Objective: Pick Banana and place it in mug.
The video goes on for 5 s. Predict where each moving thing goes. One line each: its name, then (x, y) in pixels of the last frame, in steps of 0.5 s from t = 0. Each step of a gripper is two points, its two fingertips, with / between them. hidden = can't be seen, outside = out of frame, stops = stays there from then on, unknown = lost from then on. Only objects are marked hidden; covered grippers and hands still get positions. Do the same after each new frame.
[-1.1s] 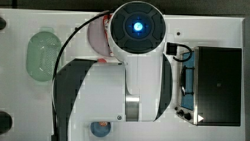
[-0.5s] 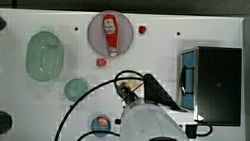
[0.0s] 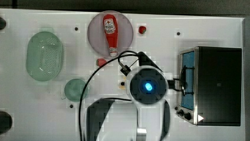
yellow peeled banana: (130, 83) hidden hidden hidden hidden hidden hidden hidden (81, 91) (79, 94) hidden
gripper: (145, 90)/(129, 75) (138, 92)/(124, 83) (136, 89)/(122, 81) (133, 89)/(121, 83) (132, 87)/(125, 83) (135, 89)/(128, 85) (140, 92)/(130, 86) (113, 96)/(104, 90) (71, 99)/(63, 92) (73, 101)/(67, 93) (85, 99)/(75, 86)

